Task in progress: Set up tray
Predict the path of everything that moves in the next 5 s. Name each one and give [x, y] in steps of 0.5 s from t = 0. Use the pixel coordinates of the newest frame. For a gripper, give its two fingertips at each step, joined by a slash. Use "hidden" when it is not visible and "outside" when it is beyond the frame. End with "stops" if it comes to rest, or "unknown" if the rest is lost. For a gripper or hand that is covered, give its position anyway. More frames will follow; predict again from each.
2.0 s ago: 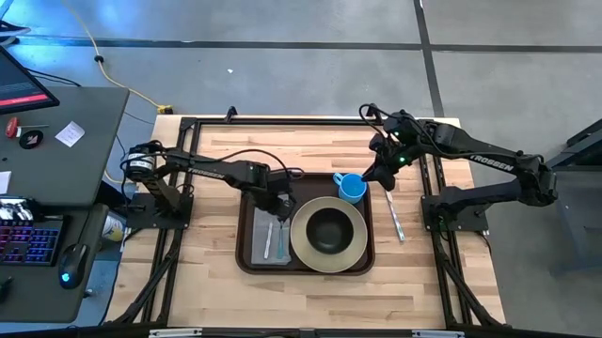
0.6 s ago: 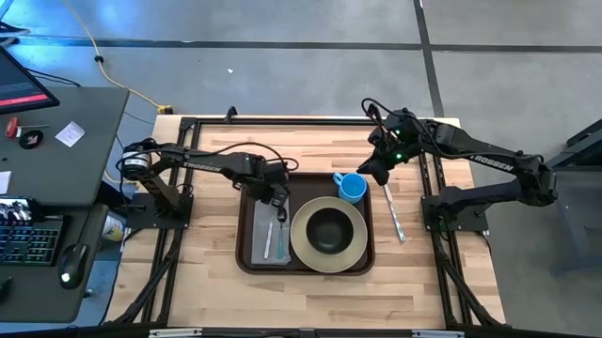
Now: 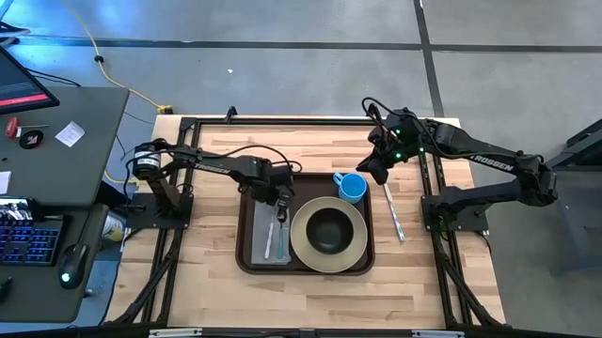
robot's left gripper: [269, 200]/[273, 202] [274, 196]/[279, 198] [274, 217]/[277, 219] [276, 217]/[280, 218] [271, 219]/[283, 220] [271, 220]/[280, 222] [272, 219]/[277, 220] [272, 219]/[279, 220] [273, 218]/[277, 219] [273, 220]/[274, 220] [260, 217]/[261, 217]

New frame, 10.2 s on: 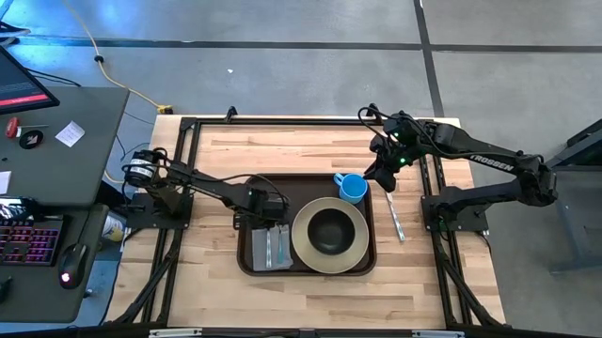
robot's left gripper: [267, 226]/[269, 225] [268, 224]/[270, 224] [264, 226]/[273, 225] [267, 233]/[276, 232] [266, 234]/[274, 234] [261, 233]/[269, 233] [264, 234]/[272, 234] [267, 233]/[274, 233] [266, 231]/[274, 232] [265, 231]/[273, 232] [272, 231]/[280, 233]

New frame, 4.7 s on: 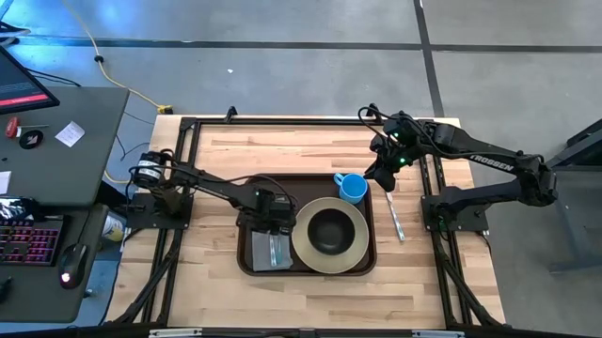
robot's left gripper: [266, 232]/[274, 234] [266, 230]/[274, 233] [267, 236]/[275, 238] [265, 234]/[273, 236] [263, 233]/[271, 235] [257, 235]/[264, 238] [265, 239]/[273, 241] [268, 239]/[275, 241] [253, 237]/[260, 241] [256, 231]/[263, 235] [256, 226]/[263, 230]

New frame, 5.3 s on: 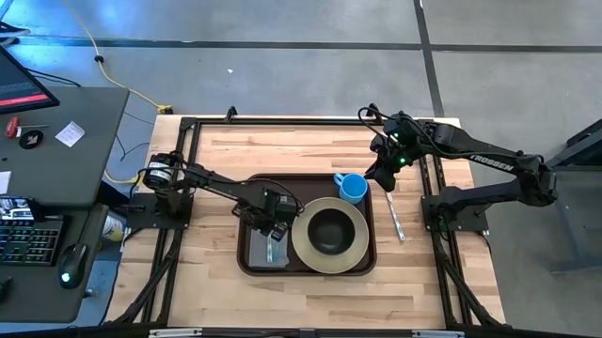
silver table knife: [393, 212] [393, 212] [393, 212] [393, 212] [393, 212] [394, 211] [395, 208] [396, 205] [390, 191] [373, 158] [344, 153]
robot's left gripper: [256, 225]/[263, 229] [259, 224]/[266, 229] [276, 215]/[283, 220] [309, 187]/[313, 195] [294, 171]/[296, 179] [283, 172]/[284, 180] [280, 171]/[282, 178] [282, 169]/[284, 176] [282, 168]/[284, 175] [295, 162]/[297, 166] [317, 159]/[317, 162]
robot's right gripper: [365, 178]/[366, 175] [374, 178]/[376, 176] [395, 197]/[399, 194] [393, 208]/[402, 205] [396, 221]/[404, 218] [390, 228]/[397, 225] [394, 226]/[401, 224] [400, 224]/[402, 224] [397, 211]/[398, 211] [375, 180]/[376, 180] [339, 173]/[340, 172]

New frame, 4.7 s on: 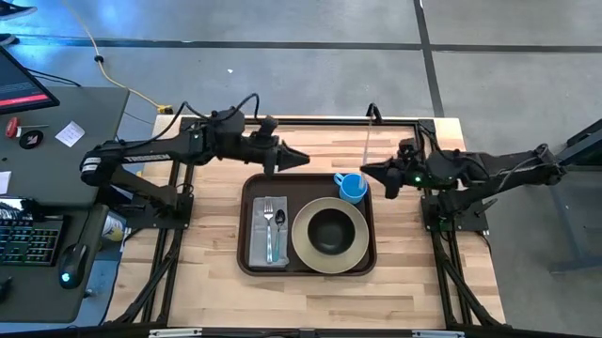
silver table knife: [366, 152] [329, 154] [324, 146] [324, 146] [324, 145] [325, 145] [324, 147] [322, 149] [309, 157] [286, 177] [262, 197]
robot's left gripper: [308, 158]/[308, 161] [318, 161]/[318, 164] [320, 152]/[319, 157] [322, 154]/[320, 158] [322, 152]/[321, 157] [322, 155]/[320, 160] [323, 155]/[322, 159] [323, 154]/[322, 158] [323, 156]/[323, 157] [309, 158]/[309, 159] [258, 187]/[260, 188]
robot's right gripper: [362, 169]/[363, 168] [328, 172]/[328, 171] [320, 169]/[320, 168] [320, 166]/[320, 165] [320, 165]/[320, 164] [320, 167]/[320, 166] [320, 168]/[320, 168] [319, 171]/[319, 170] [317, 172]/[317, 171] [318, 174]/[319, 171] [324, 174]/[327, 168]

